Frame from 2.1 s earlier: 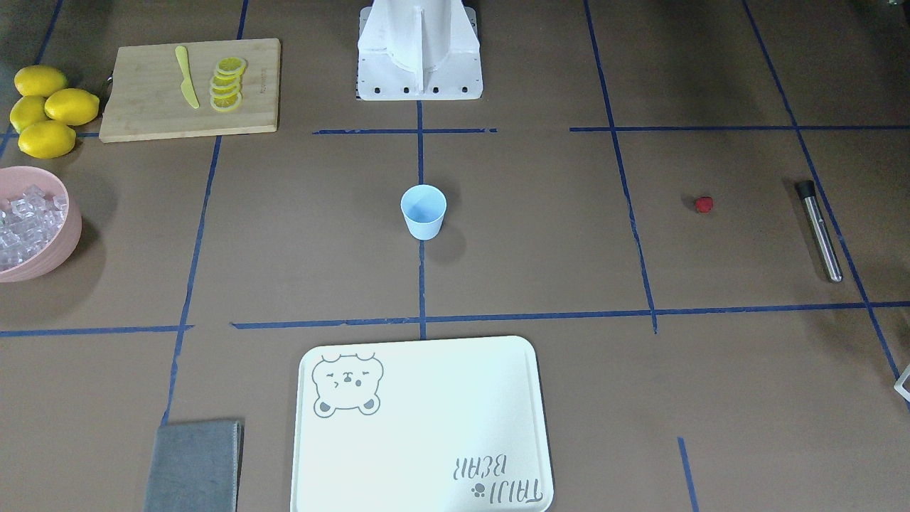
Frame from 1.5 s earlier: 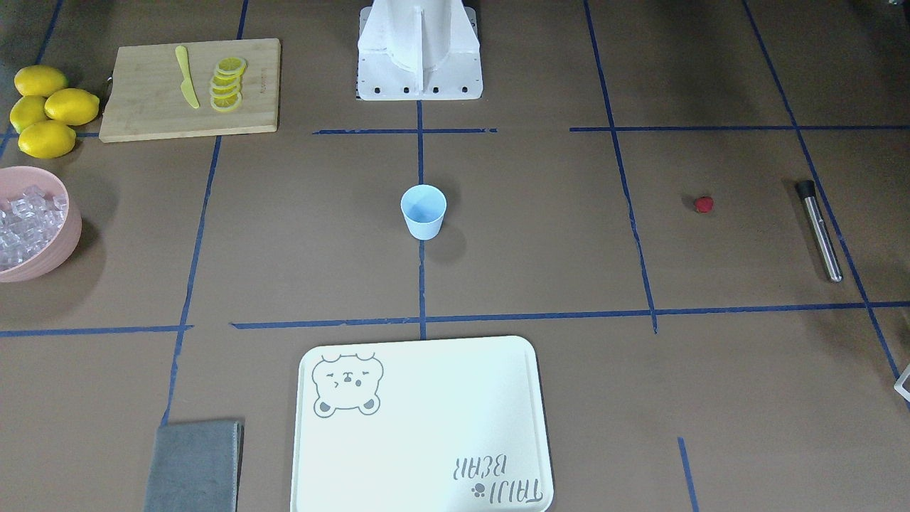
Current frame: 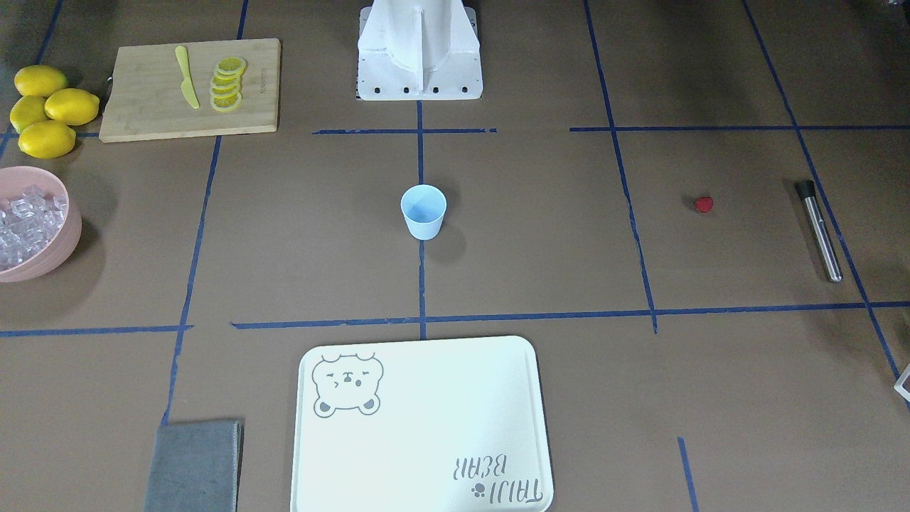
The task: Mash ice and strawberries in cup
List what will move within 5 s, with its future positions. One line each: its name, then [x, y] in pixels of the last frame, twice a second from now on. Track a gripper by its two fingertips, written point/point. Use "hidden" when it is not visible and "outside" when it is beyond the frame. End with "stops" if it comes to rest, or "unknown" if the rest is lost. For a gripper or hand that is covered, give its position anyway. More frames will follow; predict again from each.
robot's right gripper: outside outside outside [11, 190]/outside [19, 201]/outside [42, 206]/[2, 187] [46, 213]/[6, 194] [46, 214]/[10, 197] [46, 215]/[9, 198] [45, 216]/[12, 200] [38, 213]/[24, 206]

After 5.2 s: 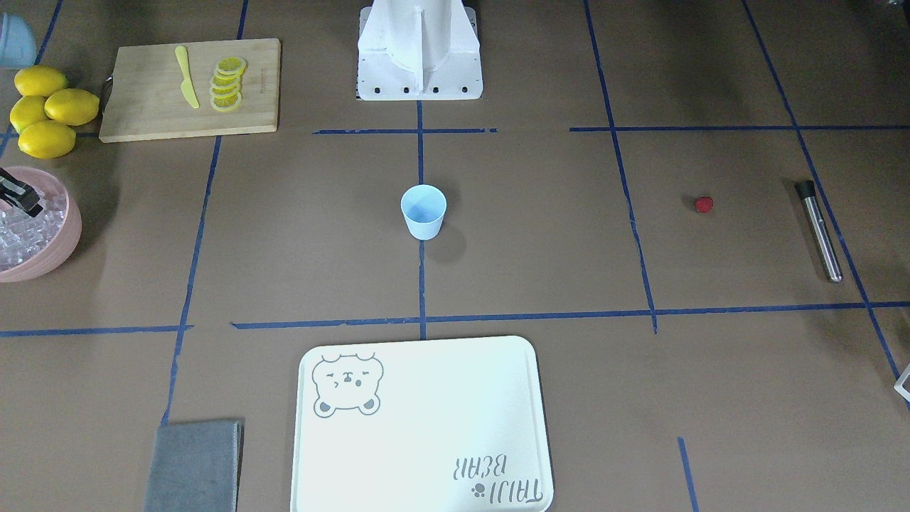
clear ice cube: [37, 209] [48, 199] [107, 185] [203, 178] [332, 180] [429, 183] [425, 194] [424, 218] stops
robot's right gripper: [39, 213]/[25, 206] [50, 206]/[36, 200] [101, 191]/[86, 190] [237, 164]/[222, 164] [393, 161]/[379, 161] [442, 182]/[427, 182] [437, 191]/[422, 190] [445, 192]/[407, 188] [391, 195]/[345, 188] [230, 202]/[177, 203] [87, 217]/[26, 224]

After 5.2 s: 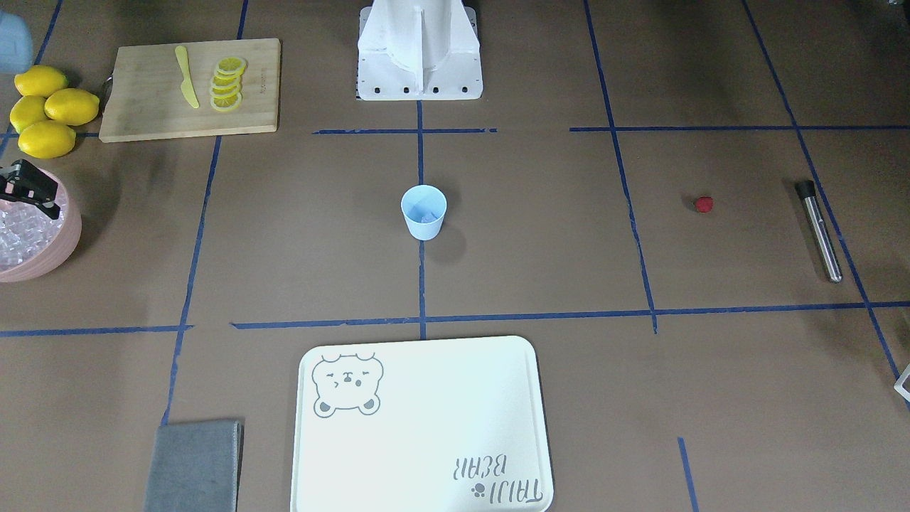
clear ice cube: [4, 219] [4, 219] [4, 219] [4, 219] [4, 219] [4, 219] [19, 217] [137, 199] [256, 182] [340, 179] [401, 187]
robot's right gripper: [58, 216]/outside [34, 209]/outside [26, 210]/outside [21, 216]/outside [22, 218]/outside [16, 220]/outside [14, 218]/outside [65, 210]/[51, 212] [235, 190]/[223, 190] [388, 174]/[376, 173] [434, 192]/[422, 190]

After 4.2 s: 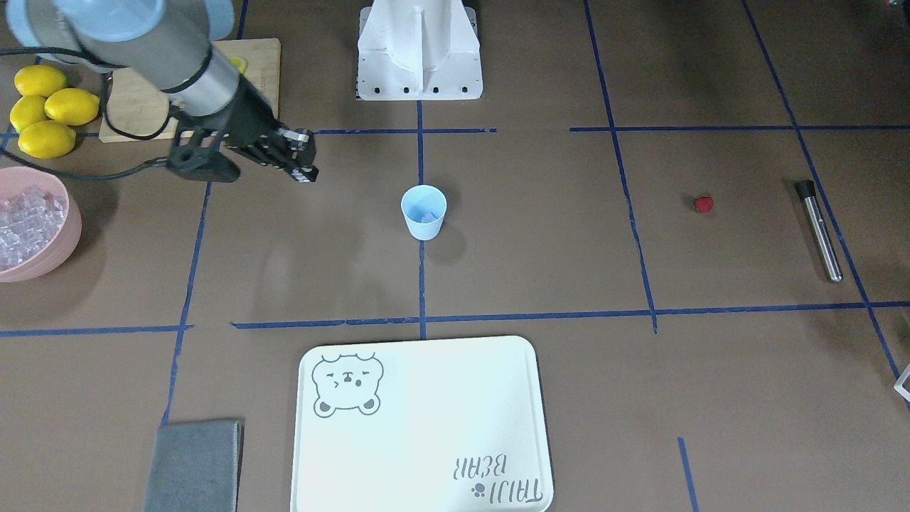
clear ice cube: [303, 175] [364, 182] [422, 190] [425, 203] [428, 216] stops
robot's right gripper: [308, 178]/[296, 178] [418, 182]/[406, 181] [434, 193]/[423, 191] [436, 194]/[415, 191] [441, 193]/[395, 186] [342, 194]/[293, 192] [176, 203]/[122, 208] [62, 211]/outside [32, 219]/outside [29, 221]/outside [35, 222]/outside

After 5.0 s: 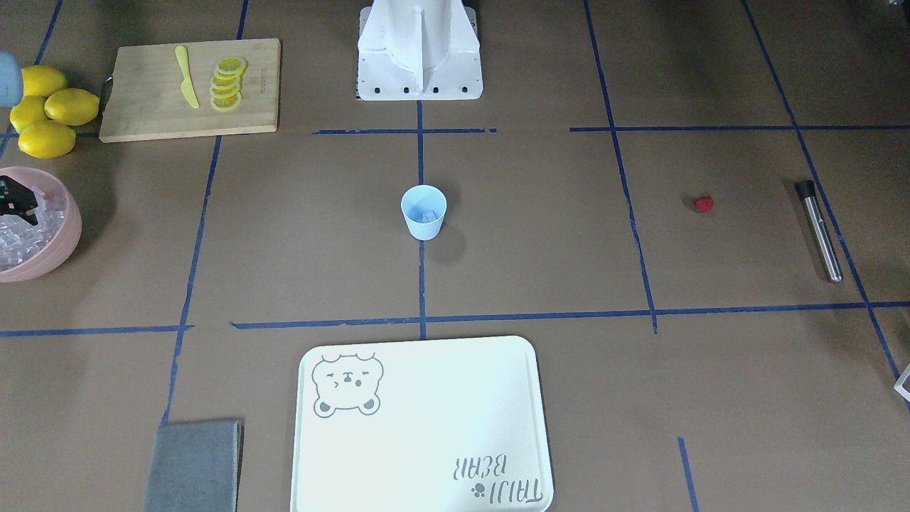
clear ice cube: [14, 232] [14, 232] [14, 232] [32, 230] [68, 227] [104, 223] [220, 206] [339, 189] [410, 180] [421, 193] [425, 214]
robot's right gripper: [36, 222]/outside [43, 224]/outside [35, 228]/outside [24, 231]/[10, 237] [27, 228]/[12, 233] [111, 217]/[97, 221] [274, 190]/[261, 192] [389, 174]/[376, 176] [423, 173]/[411, 174] [435, 185]/[423, 186] [444, 185]/[411, 188]

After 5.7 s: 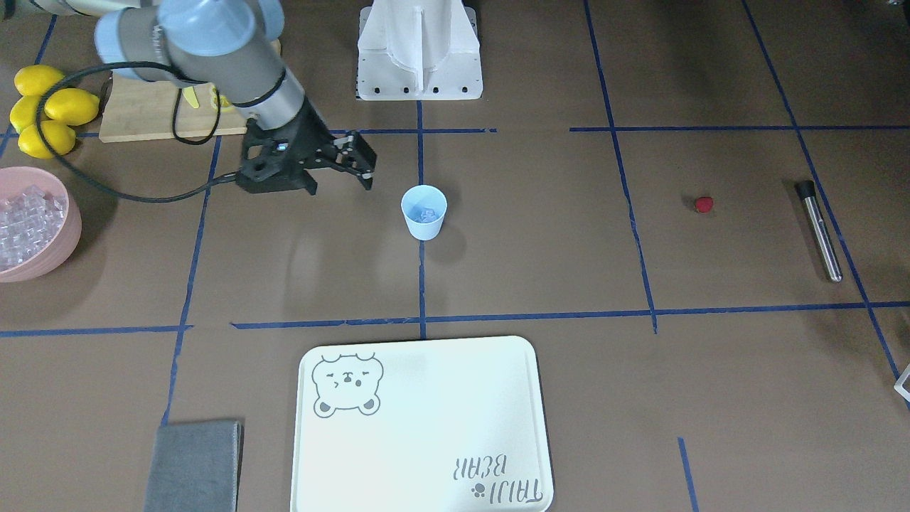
robot's left gripper: outside outside/[895, 118] [863, 151]/[816, 145] [770, 186]/[725, 183] [726, 207]/[684, 206] [724, 211]/[682, 210] [724, 212]/[683, 212] [723, 211]/[682, 211] [720, 211]/[682, 210] [713, 210]/[684, 210] [689, 206]/[675, 206]
robot's right gripper: [367, 186]/[316, 191] [204, 204]/[150, 213] [69, 205]/[8, 219] [8, 200]/outside stops

